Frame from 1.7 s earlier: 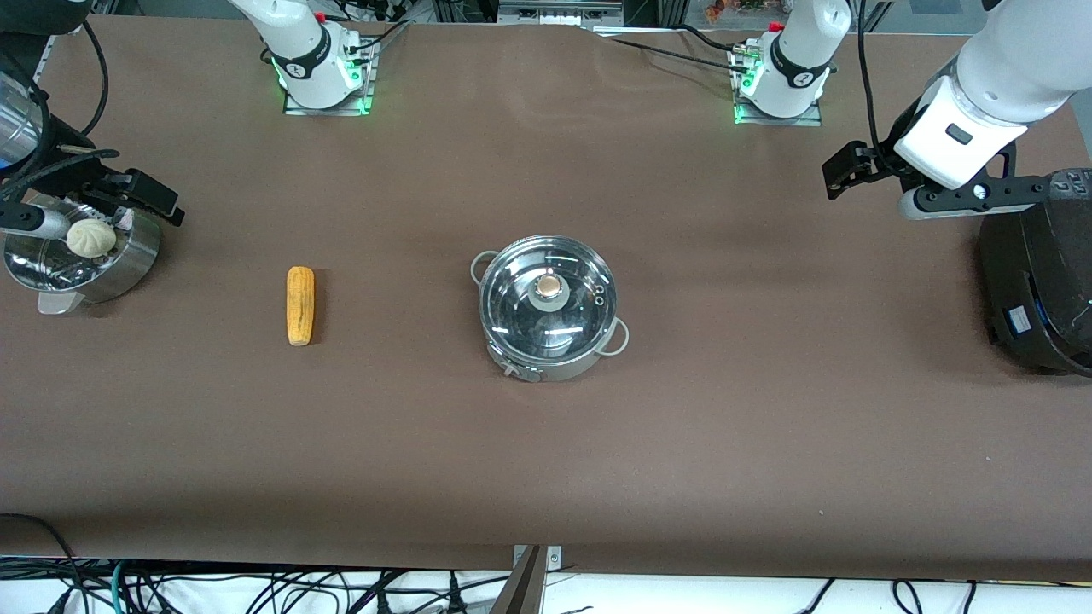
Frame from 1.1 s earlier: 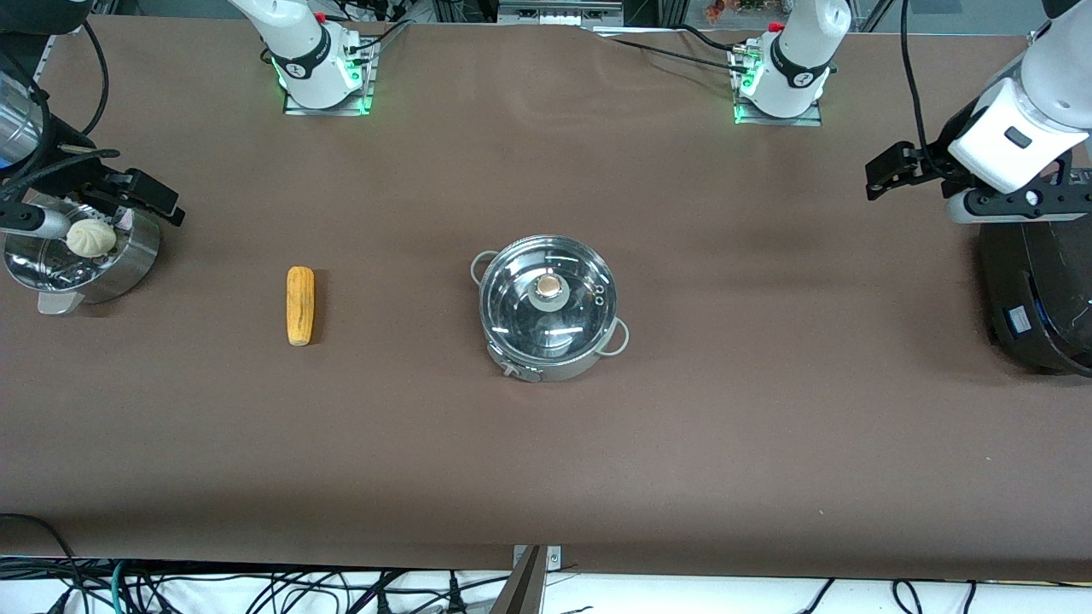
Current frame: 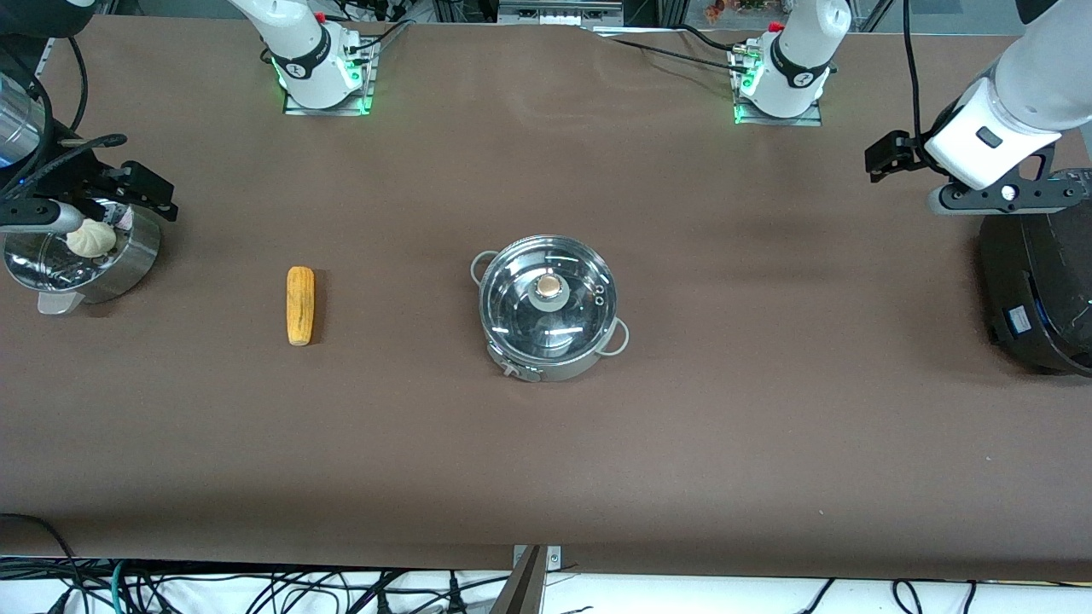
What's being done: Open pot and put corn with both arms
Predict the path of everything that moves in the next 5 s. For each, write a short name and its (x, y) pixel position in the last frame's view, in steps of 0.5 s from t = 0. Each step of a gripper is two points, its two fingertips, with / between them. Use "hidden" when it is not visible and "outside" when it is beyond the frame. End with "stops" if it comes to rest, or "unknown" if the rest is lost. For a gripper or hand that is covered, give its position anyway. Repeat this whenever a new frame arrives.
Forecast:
robot's left gripper: (875, 174)/(948, 173) (907, 186)/(979, 181) (916, 181)/(986, 173) (895, 178)/(965, 171) (897, 180)/(966, 173) (908, 179)/(980, 170) (917, 180)/(991, 170) (931, 187)/(1006, 180) (925, 195)/(999, 189) stops
robot's right gripper: (106, 216)/(172, 215) (106, 215)/(172, 215) (107, 213)/(173, 213) (107, 213)/(173, 213) (108, 213)/(173, 213) (109, 213)/(174, 212) (112, 212)/(177, 212) (157, 226)/(216, 224) (215, 277)/(266, 276) (267, 301)/(312, 302) (286, 300)/(328, 301)

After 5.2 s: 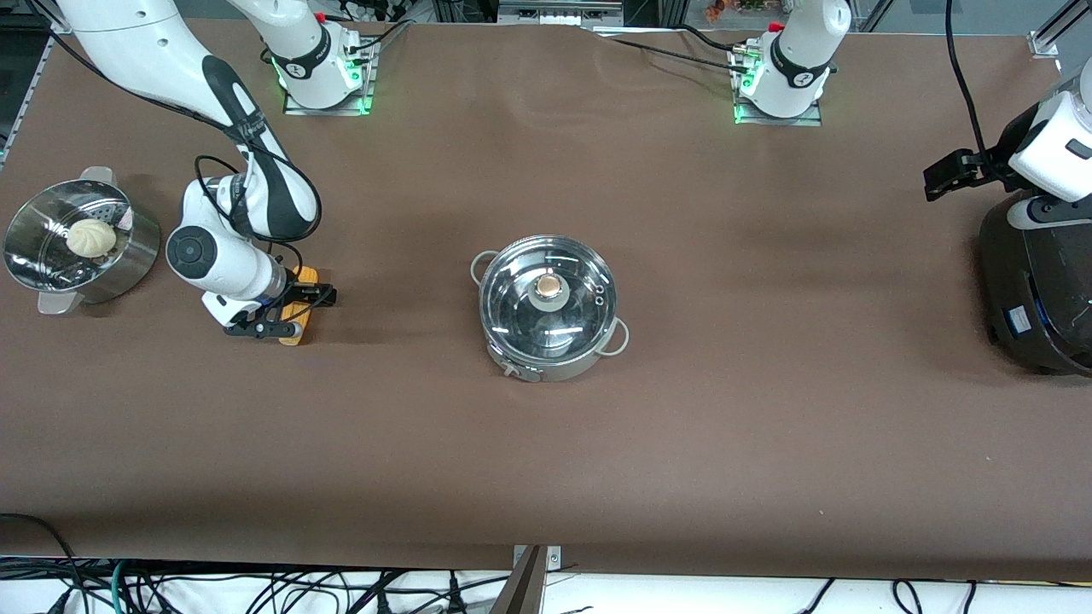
robot's left gripper: (930, 194)/(1002, 185) (910, 191)/(978, 186) (879, 195)/(943, 191) (791, 224)/(852, 217) (650, 245)/(706, 234) (550, 272)/(599, 255) (517, 274)/(564, 257) (525, 290)/(572, 272) (527, 291)/(565, 277) (532, 292)/(560, 282) (533, 292)/(558, 283)
robot's right gripper: (286, 300)/(328, 301) (298, 304)/(319, 304) (296, 306)/(315, 305) (299, 306)/(313, 305) (299, 306)/(313, 305) (299, 306)/(313, 306) (299, 306)/(314, 306) (299, 306)/(314, 306) (299, 306)/(314, 306) (298, 307)/(313, 306) (275, 307)/(291, 307)

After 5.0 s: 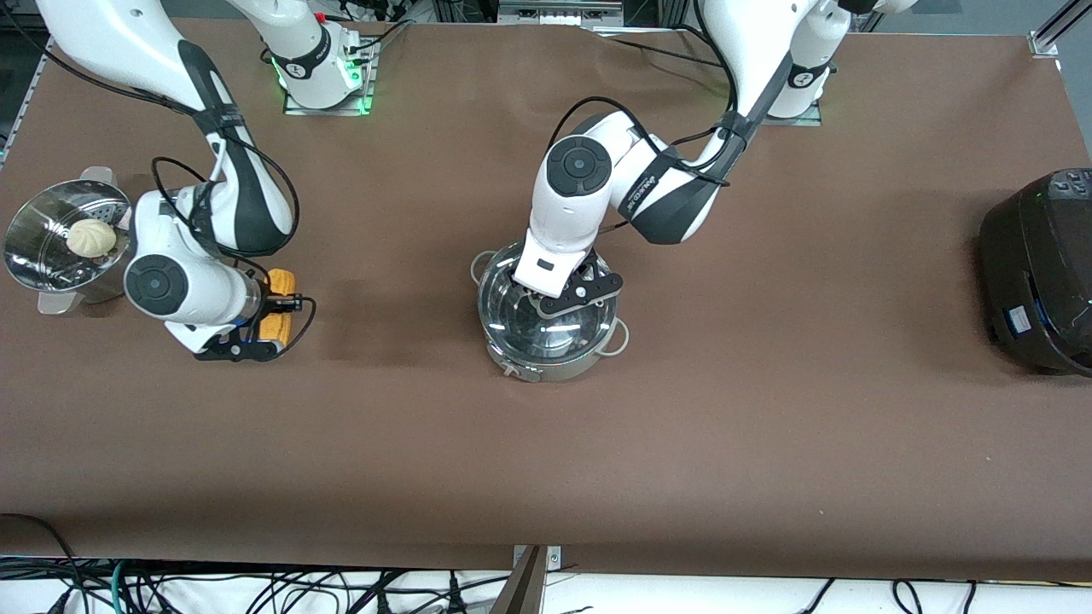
yellow corn cob: (276, 312) (269, 303) (354, 282) (483, 285) (513, 291) (537, 298) stops
glass pot lid with knob: (546, 298) (618, 301) (745, 305) (813, 321) (805, 321) (791, 319) stops
robot's left gripper: (533, 292)/(558, 283) (587, 291)/(615, 281) (736, 295)/(766, 292) (812, 312)/(839, 313) (788, 309)/(811, 309) (788, 310)/(812, 311) (789, 307)/(826, 309) (817, 293)/(869, 295) (903, 230)/(969, 230) (931, 194)/(1001, 192) (932, 198)/(1002, 194)
robot's right gripper: (273, 307)/(289, 307) (265, 297)/(283, 297) (354, 272)/(372, 275) (483, 281)/(499, 287) (526, 291)/(542, 297) (533, 292)/(548, 298) (531, 293)/(550, 300) (519, 287)/(563, 302) (474, 289)/(523, 307) (280, 272)/(343, 282) (134, 247)/(202, 253)

